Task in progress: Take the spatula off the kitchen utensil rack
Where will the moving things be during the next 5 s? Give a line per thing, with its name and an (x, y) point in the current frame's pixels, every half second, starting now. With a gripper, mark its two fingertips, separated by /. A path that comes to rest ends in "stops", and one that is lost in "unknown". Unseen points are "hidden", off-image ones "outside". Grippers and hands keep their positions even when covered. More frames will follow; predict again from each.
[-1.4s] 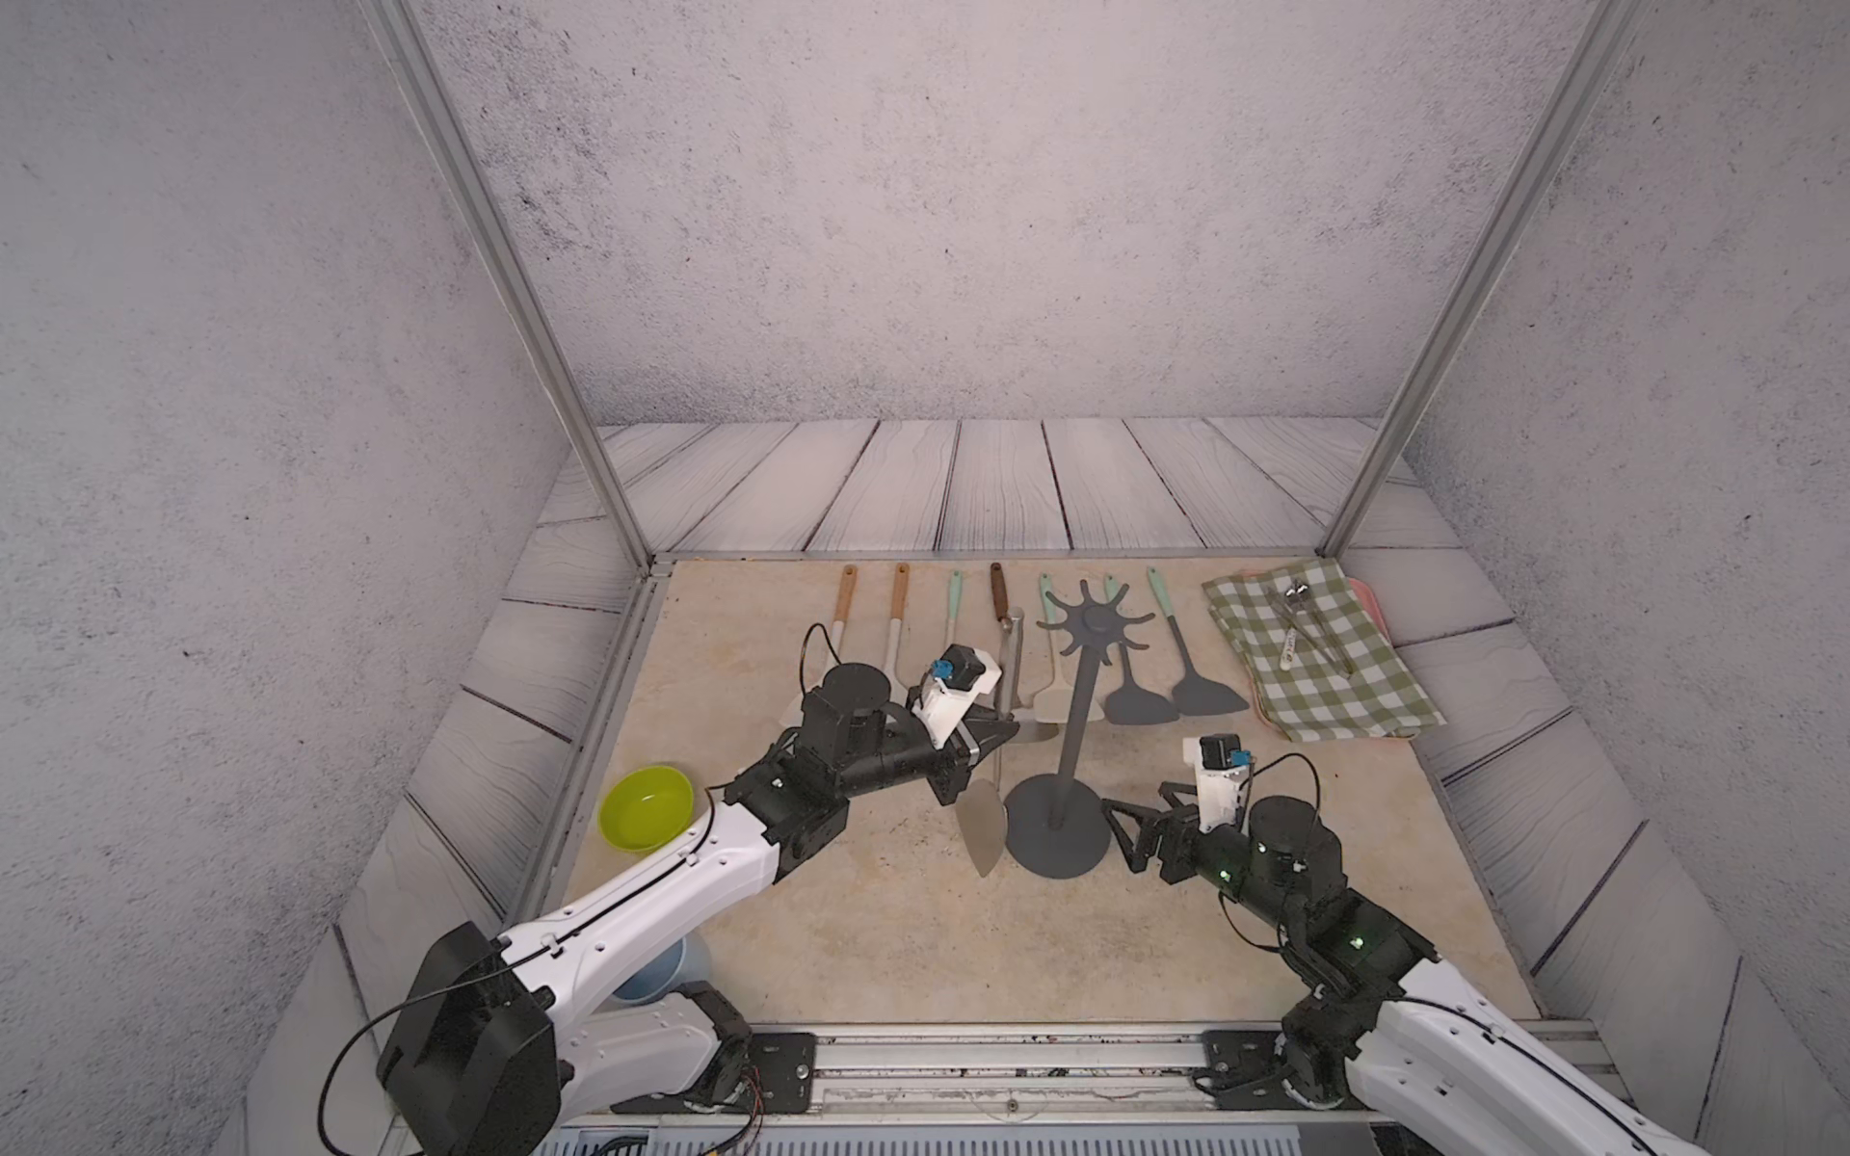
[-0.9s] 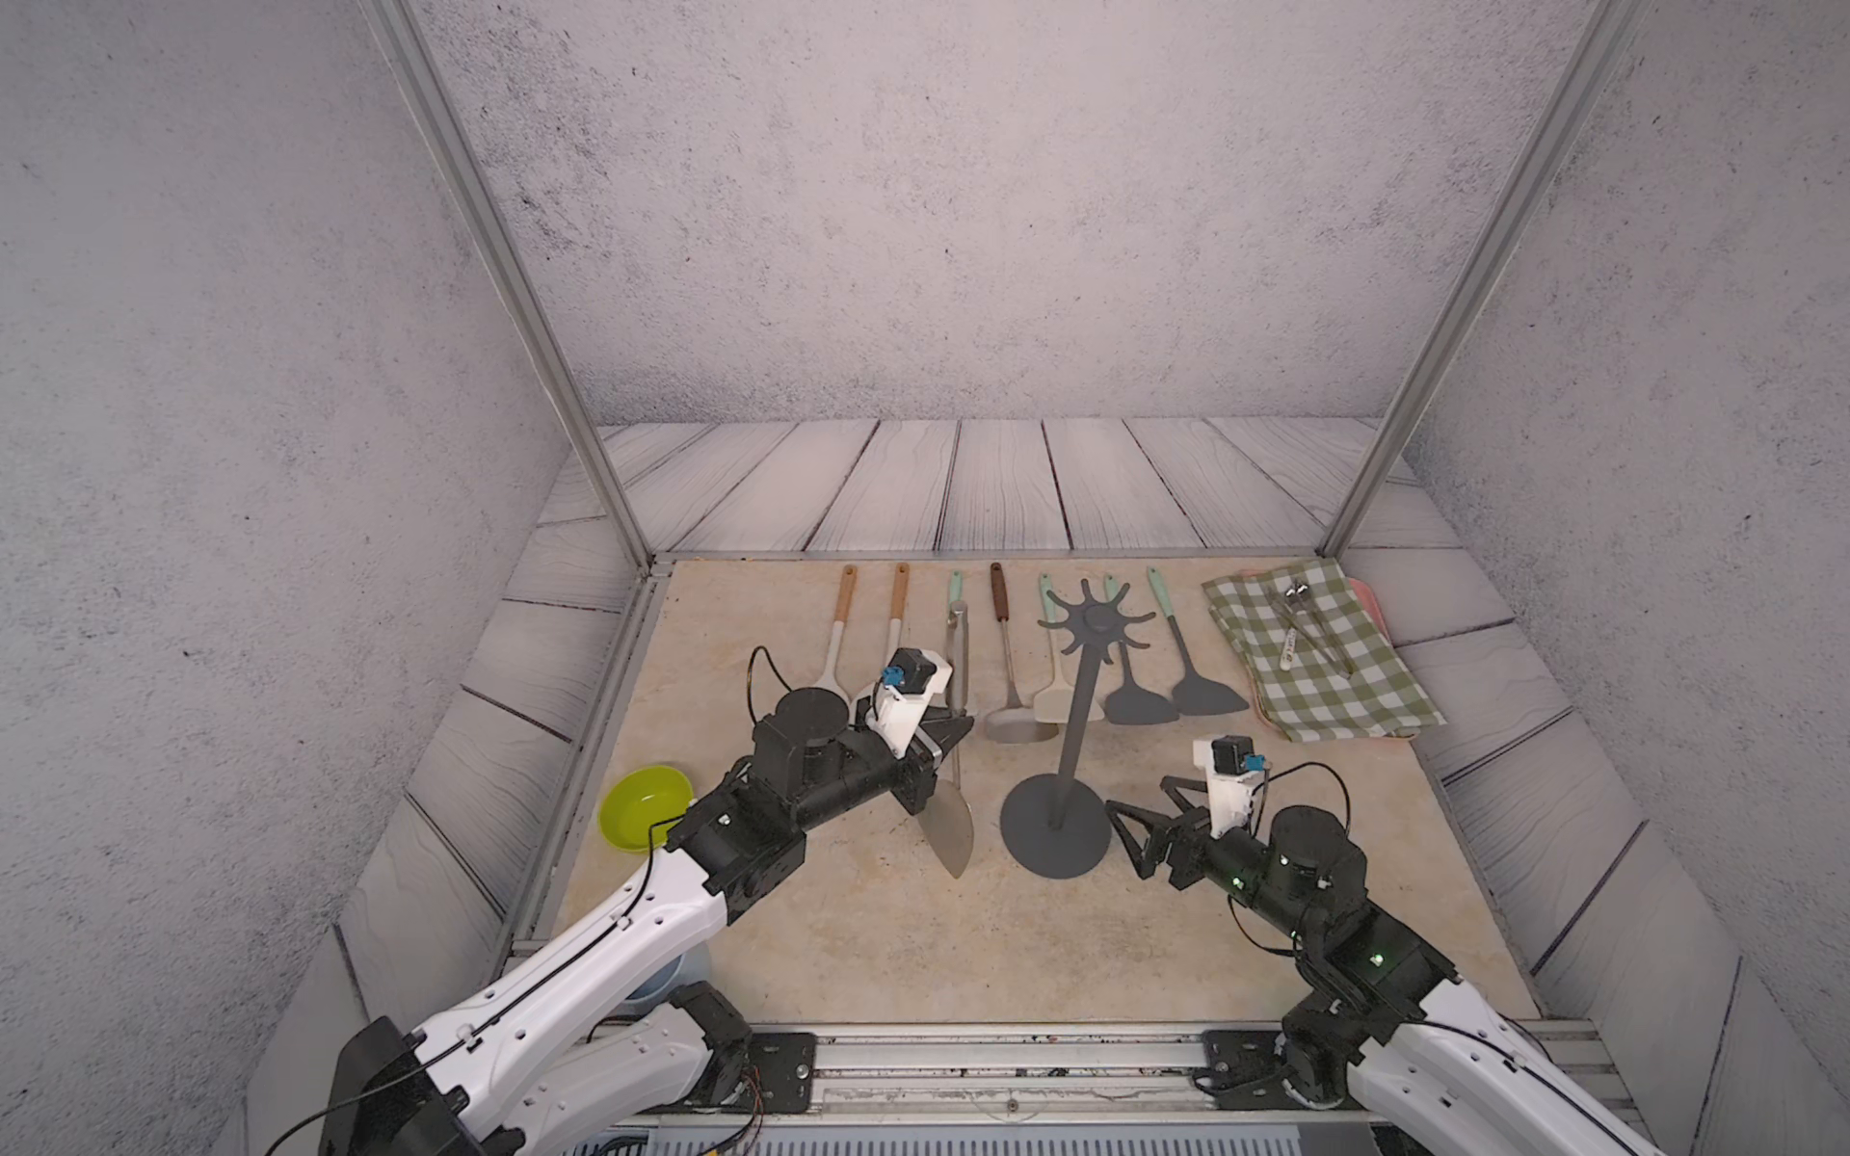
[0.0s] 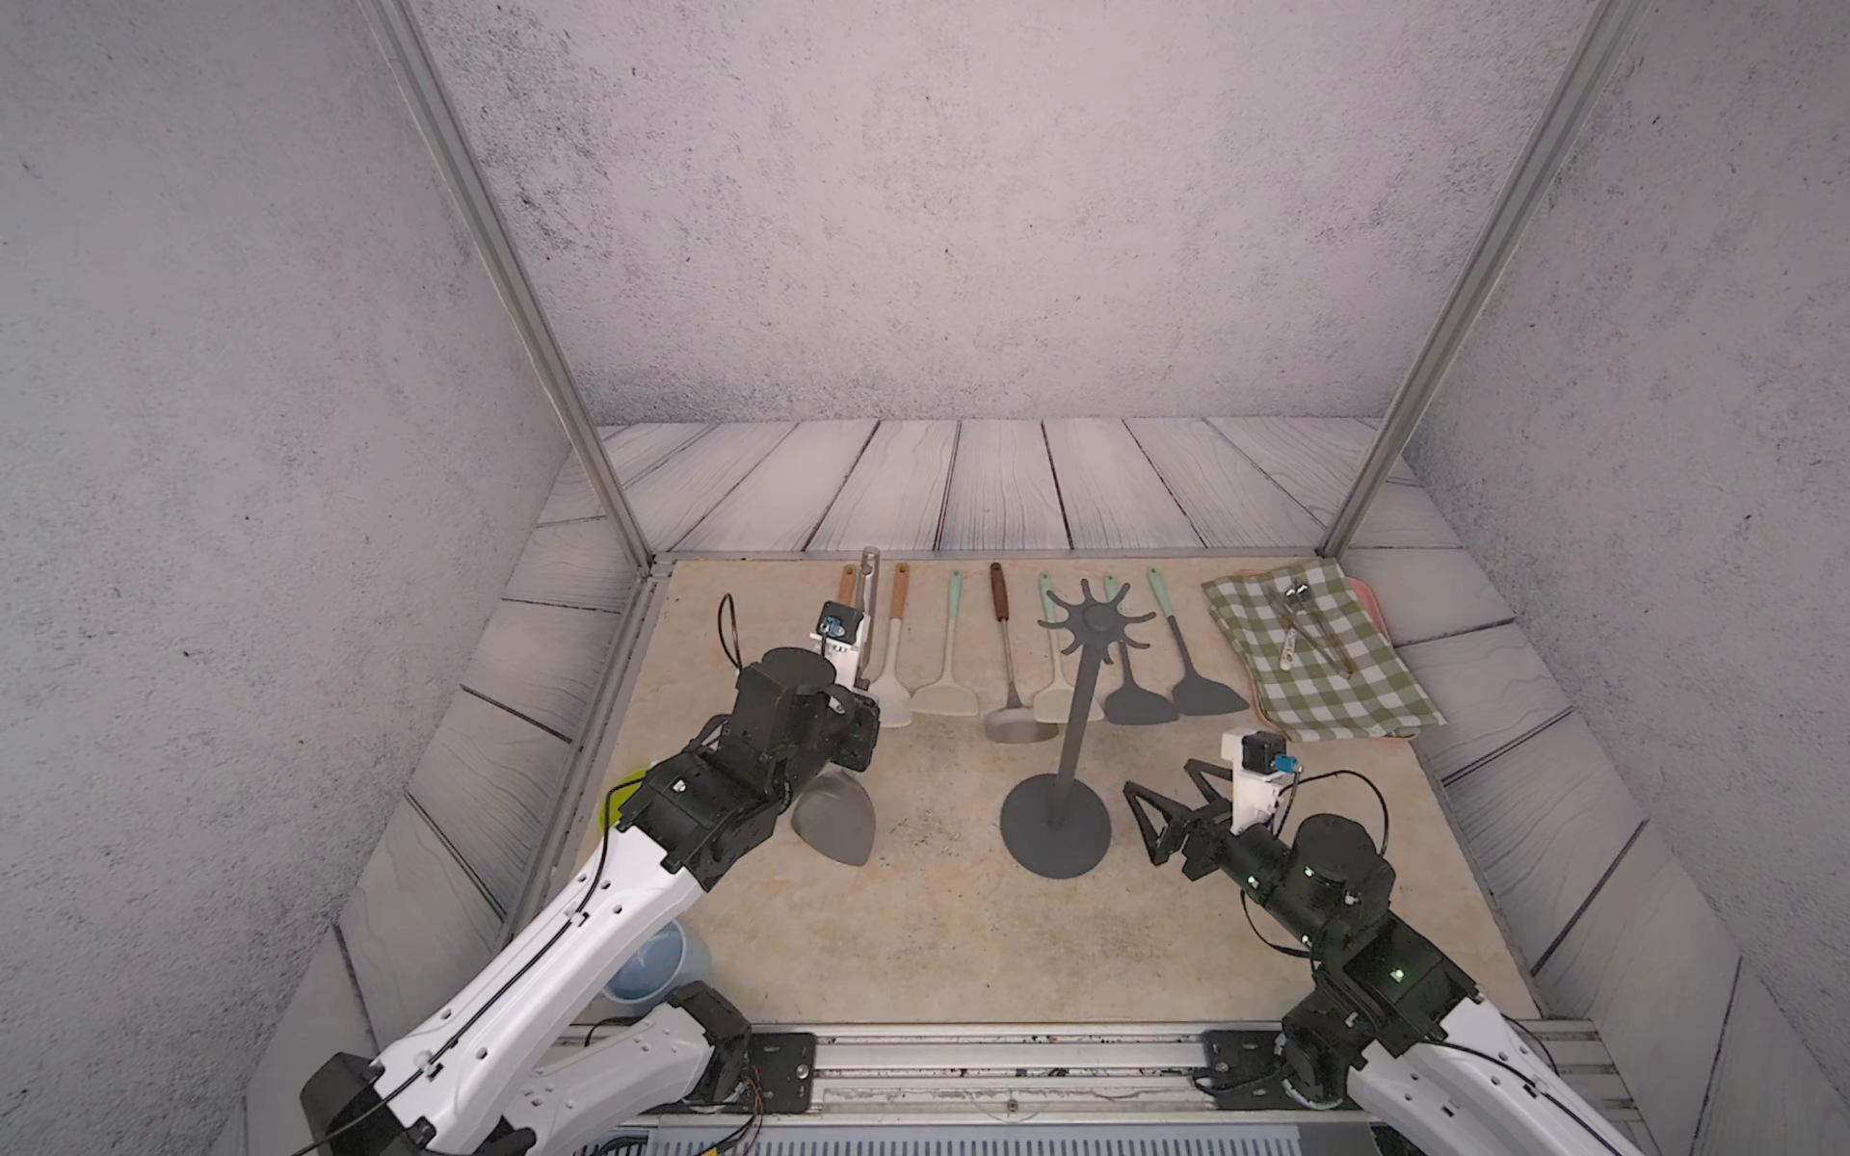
steel spatula: (850, 731) (783, 665) (757, 636) (752, 639) (747, 645) (745, 658) (753, 680) stops
robot's left gripper: (856, 682)/(865, 685) (785, 612)/(793, 613) (760, 576)/(769, 576) (746, 579)/(754, 579) (754, 589)/(761, 589) (753, 609)/(760, 610) (764, 631)/(770, 631) (771, 647)/(777, 647) (765, 644)/(792, 643) (748, 583)/(790, 577) (722, 572)/(780, 556)

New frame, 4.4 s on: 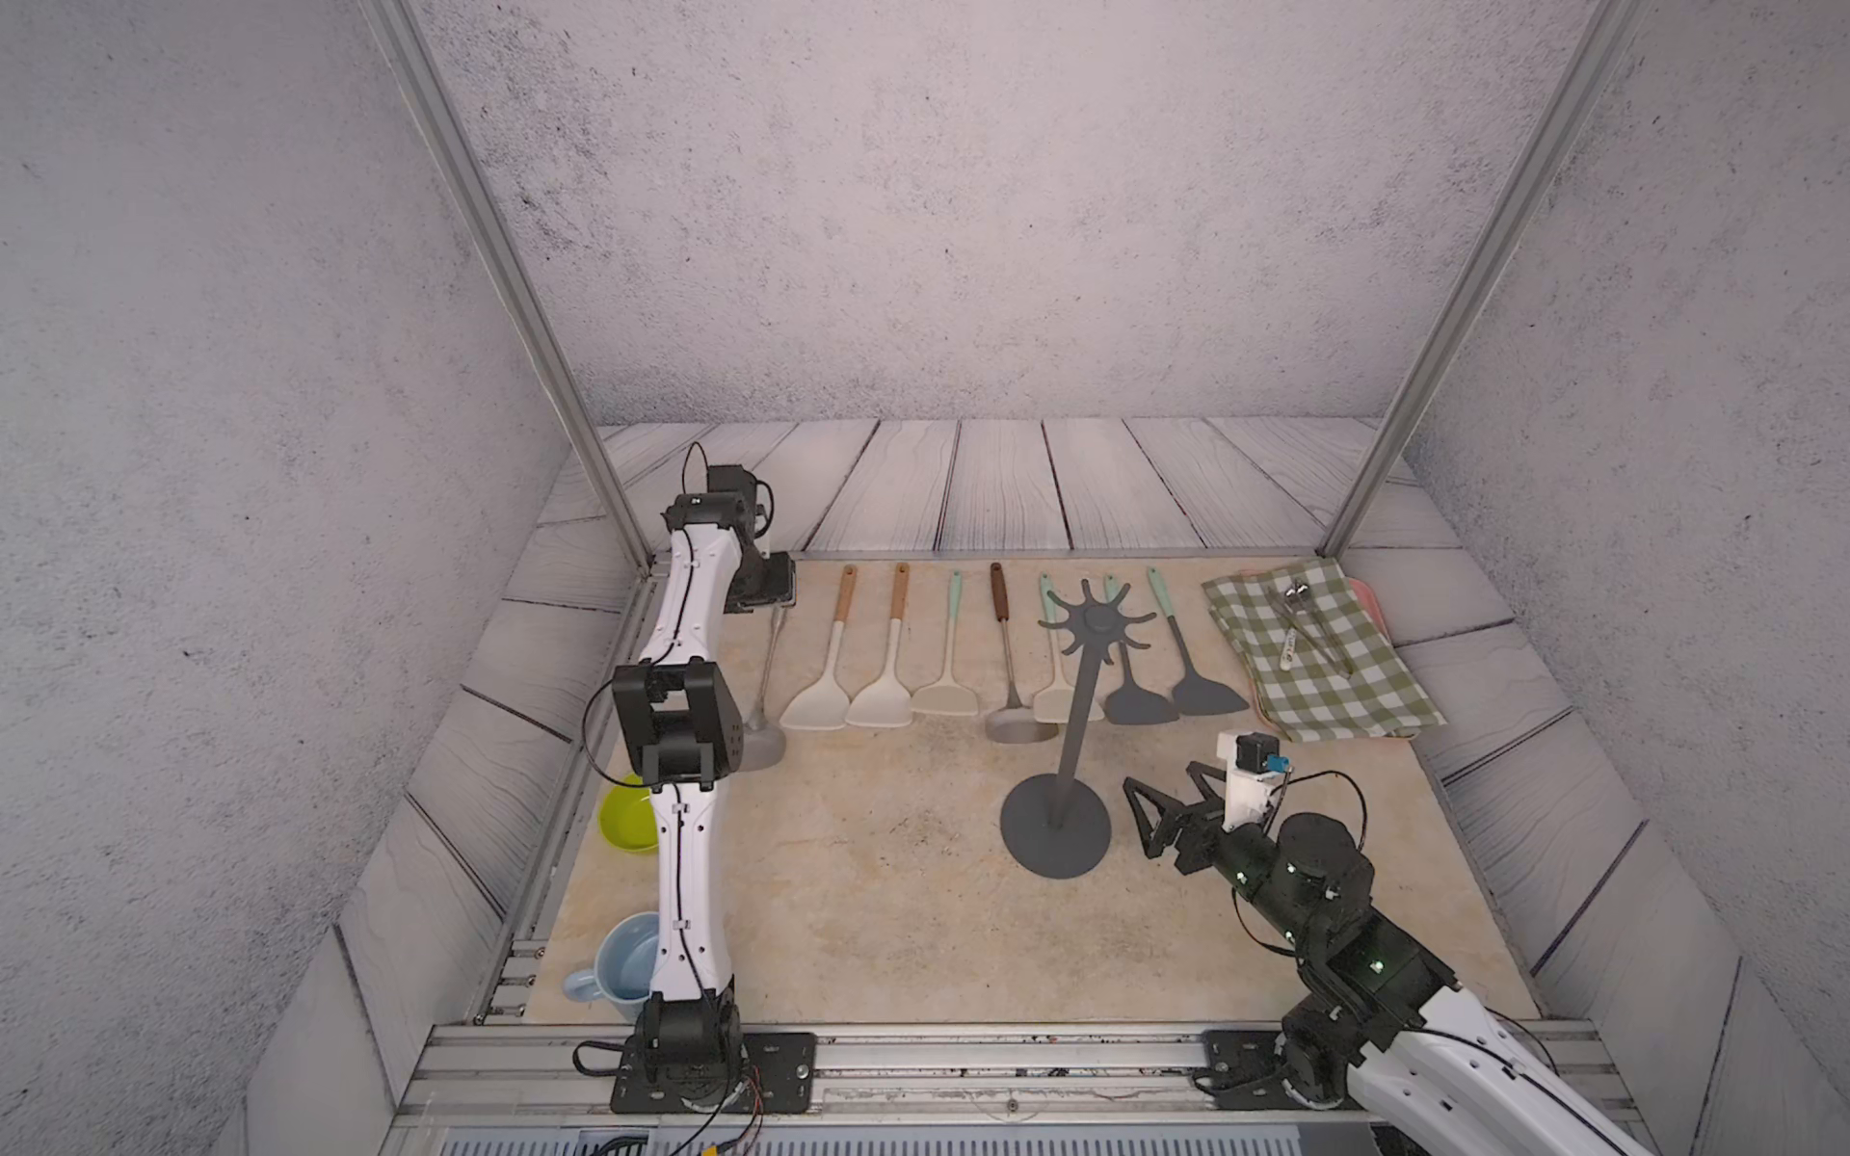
robot's left gripper: (755, 608)/(794, 603) (727, 560)/(780, 548) (740, 640)/(816, 625) (826, 718)/(895, 725) (771, 705)/(852, 721) (677, 717)/(766, 713) (681, 764)/(760, 757) (692, 730)/(767, 724) (705, 712)/(779, 710) (710, 703)/(781, 702) (714, 696)/(784, 696)
robot's right gripper: (1127, 782)/(1188, 768) (1129, 789)/(1190, 772) (1124, 796)/(1182, 771) (1118, 801)/(1176, 771) (1143, 776)/(1211, 757) (1187, 702)/(1276, 694) (1240, 722)/(1329, 734) (1254, 736)/(1336, 756) (1232, 722)/(1311, 736) (1215, 704)/(1291, 712) (1221, 696)/(1295, 705)

